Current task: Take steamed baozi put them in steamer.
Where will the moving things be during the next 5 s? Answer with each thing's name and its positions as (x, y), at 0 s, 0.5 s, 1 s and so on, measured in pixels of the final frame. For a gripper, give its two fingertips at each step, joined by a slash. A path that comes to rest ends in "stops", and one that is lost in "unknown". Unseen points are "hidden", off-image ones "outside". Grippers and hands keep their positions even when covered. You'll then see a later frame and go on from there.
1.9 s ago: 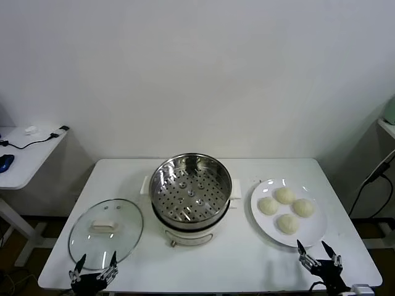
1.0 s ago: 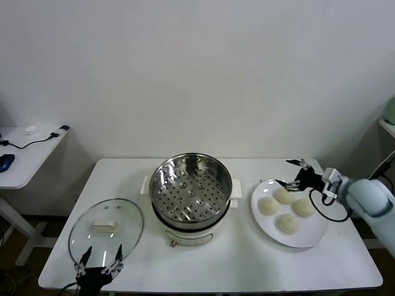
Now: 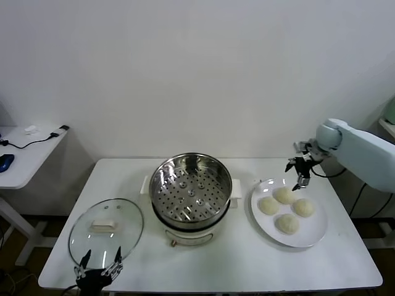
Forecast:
white baozi: (285, 195) (284, 195) (284, 195) (283, 194) (260, 147) (204, 164) (200, 168) (195, 172) (191, 175) stops
robot's left gripper: (89, 250)/(118, 247) (92, 253)/(120, 250) (92, 254)/(120, 250) (93, 254)/(122, 250) (97, 249)/(125, 247) (101, 249)/(130, 247) (100, 249)/(129, 247) (101, 248)/(130, 246) (101, 248)/(130, 246) (99, 245)/(128, 243) (97, 245)/(126, 242)
robot's right gripper: (288, 174)/(294, 192) (287, 182)/(290, 200) (287, 188)/(289, 202) (285, 183)/(287, 196) (242, 134)/(249, 148) (196, 161)/(212, 169) (189, 168)/(205, 172) (182, 170)/(203, 174) (182, 160)/(204, 167) (240, 142)/(258, 159) (277, 178)/(286, 200)

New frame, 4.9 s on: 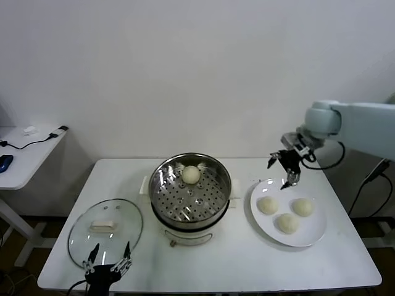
white baozi: (268, 205) (268, 205) (268, 205) (266, 193) (263, 180) (256, 171) (226, 177) (196, 183) (171, 189) stops
robot's right gripper: (274, 173)/(284, 195) (278, 190)/(282, 211) (272, 193)/(274, 213) (271, 197)/(271, 212) (272, 190)/(273, 205) (246, 154)/(248, 170) (194, 166)/(195, 183) (177, 175)/(177, 192) (175, 180)/(174, 197) (177, 167)/(178, 189) (244, 152)/(250, 174)

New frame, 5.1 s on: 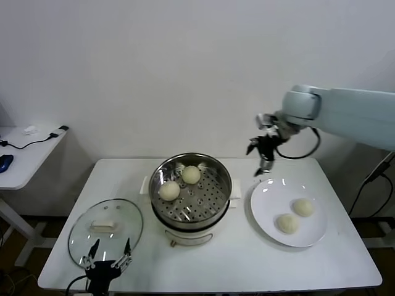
white baozi: (288, 223) (288, 223) (288, 223) (288, 223) (287, 209) (251, 185) (219, 176) (204, 194) (189, 211) stops
robot's right gripper: (258, 158)/(264, 180) (291, 195)/(298, 217) (292, 208)/(295, 230) (290, 215)/(293, 233) (288, 203)/(292, 221) (247, 151)/(257, 168) (203, 178)/(222, 190) (181, 200)/(202, 206) (176, 205)/(201, 212) (187, 184)/(211, 192) (254, 148)/(271, 165)

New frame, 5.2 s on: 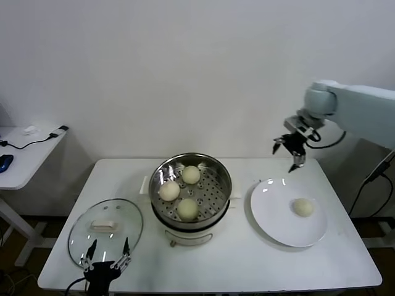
white baozi: (303, 207) (303, 207) (303, 207) (303, 207) (297, 197) (262, 170) (216, 177) (209, 188) stops
robot's left gripper: (95, 240)/(125, 237) (93, 244)/(124, 241) (92, 246)/(123, 243) (92, 246)/(122, 244) (94, 245)/(125, 243) (97, 243)/(127, 241) (97, 240)/(127, 238) (96, 240)/(127, 238) (97, 240)/(127, 238) (95, 237)/(125, 235) (87, 226)/(118, 225)
robot's right gripper: (279, 155)/(293, 174) (305, 184)/(313, 204) (307, 194)/(312, 214) (304, 197)/(309, 215) (300, 190)/(305, 207) (258, 155)/(262, 172) (217, 170)/(219, 189) (213, 179)/(214, 197) (214, 176)/(214, 198) (207, 150)/(205, 171) (234, 101)/(219, 117)

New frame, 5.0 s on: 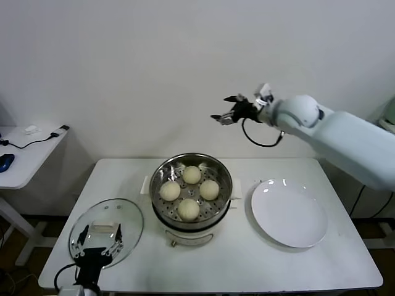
glass lid with white handle: (106, 234) (106, 234) (106, 234) (106, 234) (106, 234) (106, 234) (106, 234) (103, 233) (91, 213) (97, 190) (134, 183)
robot's left gripper: (87, 227)/(118, 225) (83, 219)/(114, 219) (73, 221)/(105, 223) (76, 223)/(97, 232) (89, 223)/(101, 234) (91, 216)/(101, 228) (93, 216)/(98, 224) (95, 219)/(95, 220) (81, 203)/(82, 204) (68, 168)/(70, 170) (117, 164)/(118, 165)
robot's right gripper: (229, 101)/(215, 117) (290, 118)/(269, 128) (315, 194)/(292, 198) (320, 225)/(295, 226) (319, 229)/(294, 230) (320, 229)/(294, 229) (319, 232)/(293, 231) (317, 234)/(290, 234) (318, 235)/(291, 234) (317, 230)/(290, 231) (311, 226)/(284, 229)

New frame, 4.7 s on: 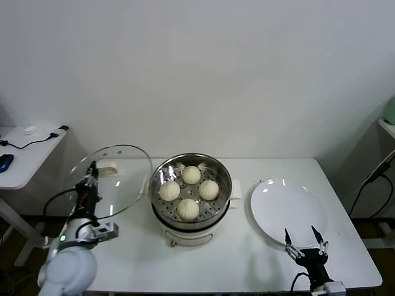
glass lid with white handle: (109, 182) (156, 183) (183, 179) (186, 183) (189, 186) stops
robot's left gripper: (89, 163)/(90, 165) (137, 163)/(138, 165) (167, 161)/(168, 162) (180, 163)/(180, 164) (182, 167)/(182, 168) (182, 167)/(182, 169) (180, 169)/(180, 170) (180, 166)/(183, 177) (177, 162)/(189, 179) (126, 168)/(155, 175) (87, 212)/(115, 210)
robot's right gripper: (313, 227)/(286, 229) (311, 227)/(285, 229) (312, 228)/(286, 231) (313, 227)/(287, 230) (314, 227)/(287, 230) (315, 228)/(288, 230) (315, 228)/(289, 231) (313, 228)/(287, 230) (311, 227)/(285, 229) (310, 221)/(283, 223) (314, 220)/(287, 220)

